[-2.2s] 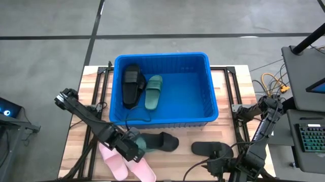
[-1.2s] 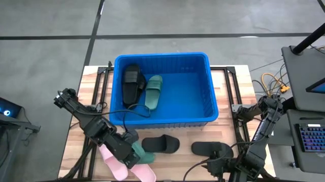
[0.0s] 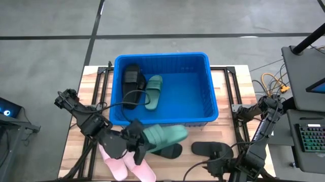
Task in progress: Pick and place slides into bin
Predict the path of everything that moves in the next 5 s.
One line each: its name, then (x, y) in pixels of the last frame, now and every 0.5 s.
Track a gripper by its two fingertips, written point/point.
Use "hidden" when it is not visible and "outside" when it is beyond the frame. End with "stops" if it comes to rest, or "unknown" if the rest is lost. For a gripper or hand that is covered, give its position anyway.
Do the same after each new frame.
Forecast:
green slide sandal: (163, 138) (164, 131) (166, 124) (167, 117) (166, 111) (165, 105) (165, 109) stops
robot's left gripper: (156, 144)/(156, 144) (157, 138)/(157, 138) (159, 127)/(159, 127) (154, 124)/(154, 124) (146, 114)/(146, 114) (145, 109)/(145, 109) (143, 113)/(143, 113) stops
robot's right gripper: (203, 166)/(202, 164) (205, 165)/(204, 163) (207, 163)/(207, 161) (208, 162)/(208, 160) (207, 159)/(207, 157) (203, 134)/(203, 132) (205, 123)/(205, 116) (199, 122)/(199, 115) (190, 125)/(189, 119) (185, 120)/(185, 116) (185, 117)/(185, 113)

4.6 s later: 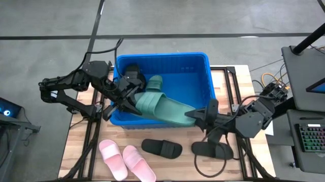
green slide sandal: (166, 109) (166, 108) (166, 107) (166, 106) (166, 105) (164, 104) (167, 91) (157, 81) (156, 81) (154, 87) (154, 83)
robot's left gripper: (143, 112)/(143, 112) (144, 111)/(144, 111) (144, 111)/(144, 111) (144, 110)/(144, 110) (146, 106)/(145, 107) (144, 94)/(142, 99) (139, 87)/(138, 93) (139, 71)/(141, 78) (133, 64)/(136, 71) (134, 63)/(137, 70) (137, 65)/(140, 71)
robot's right gripper: (185, 118)/(185, 114) (185, 117)/(185, 113) (185, 116)/(185, 114) (185, 114)/(185, 112) (185, 113)/(185, 112) (185, 116)/(184, 114) (184, 102)/(184, 100) (166, 89)/(166, 87) (163, 86)/(163, 85) (161, 88)/(161, 86) (158, 85)/(159, 83)

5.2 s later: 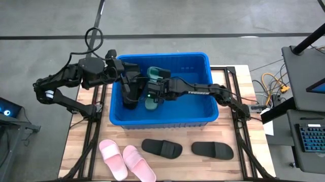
robot's left gripper: (138, 65)/(140, 72) (139, 65)/(141, 72) (139, 64)/(142, 71) (139, 64)/(142, 70) (139, 64)/(142, 70) (140, 65)/(143, 72) (141, 67)/(143, 73) (141, 67)/(144, 74) (140, 70)/(142, 77) (134, 75)/(136, 82) (129, 80)/(131, 86)
robot's right gripper: (158, 83)/(159, 81) (156, 86)/(156, 85) (154, 93)/(154, 92) (151, 97)/(152, 94) (151, 98)/(151, 94) (150, 101)/(150, 94) (149, 103)/(149, 96) (148, 103)/(148, 96) (150, 100)/(150, 93) (162, 101)/(163, 94) (174, 102)/(177, 95)

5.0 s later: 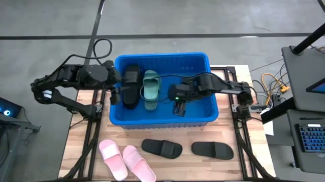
robot's left gripper: (129, 80)/(131, 86) (129, 88)/(131, 94) (143, 111)/(145, 117) (146, 134)/(147, 141) (141, 147)/(142, 154) (138, 155)/(140, 161) (138, 156)/(140, 161) (131, 155)/(133, 160) (128, 154)/(131, 159) (129, 154)/(131, 159) (131, 158)/(133, 162)
robot's right gripper: (174, 102)/(177, 95) (187, 114)/(190, 106) (205, 144)/(208, 135) (208, 161)/(212, 153) (205, 162)/(210, 155) (208, 163)/(213, 157) (206, 164)/(211, 158) (198, 166)/(202, 160) (196, 166)/(200, 159) stops

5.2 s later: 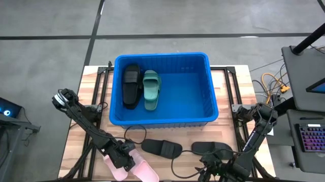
pink slide sandal: (142, 166) (143, 168) (144, 168) (143, 169) (144, 171) (147, 162) (150, 143) (153, 122) (159, 107) (165, 93) (166, 90)
robot's left gripper: (131, 159)/(134, 163) (133, 161)/(136, 165) (136, 165)/(136, 165) (134, 167)/(134, 167) (135, 170)/(135, 170) (137, 161)/(137, 161) (138, 143)/(138, 143) (143, 119)/(143, 119) (151, 106)/(151, 106) (157, 89)/(157, 89) (160, 85)/(160, 85)
robot's right gripper: (195, 168)/(199, 161) (195, 167)/(199, 161) (195, 167)/(199, 161) (195, 167)/(199, 160) (195, 167)/(199, 160) (197, 165)/(200, 158) (202, 153)/(204, 147) (202, 147)/(203, 143) (196, 133)/(196, 133) (192, 122)/(192, 122) (189, 115)/(189, 115)

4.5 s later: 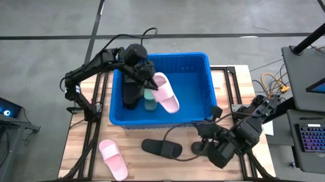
pink slide sandal: (165, 93) (166, 90) (167, 88) (168, 87) (170, 87) (170, 87) (170, 85) (170, 86) (169, 87) stops
robot's left gripper: (157, 89)/(157, 89) (160, 85)/(160, 85) (163, 84)/(163, 84) (165, 84)/(165, 84) (167, 83)/(167, 83) (167, 84)/(167, 84) (168, 80)/(168, 80) (168, 79)/(168, 79) (167, 83)/(167, 83) (165, 87)/(165, 87) (168, 88)/(168, 88)
robot's right gripper: (192, 122)/(192, 122) (189, 115)/(189, 115) (187, 109)/(187, 109) stops

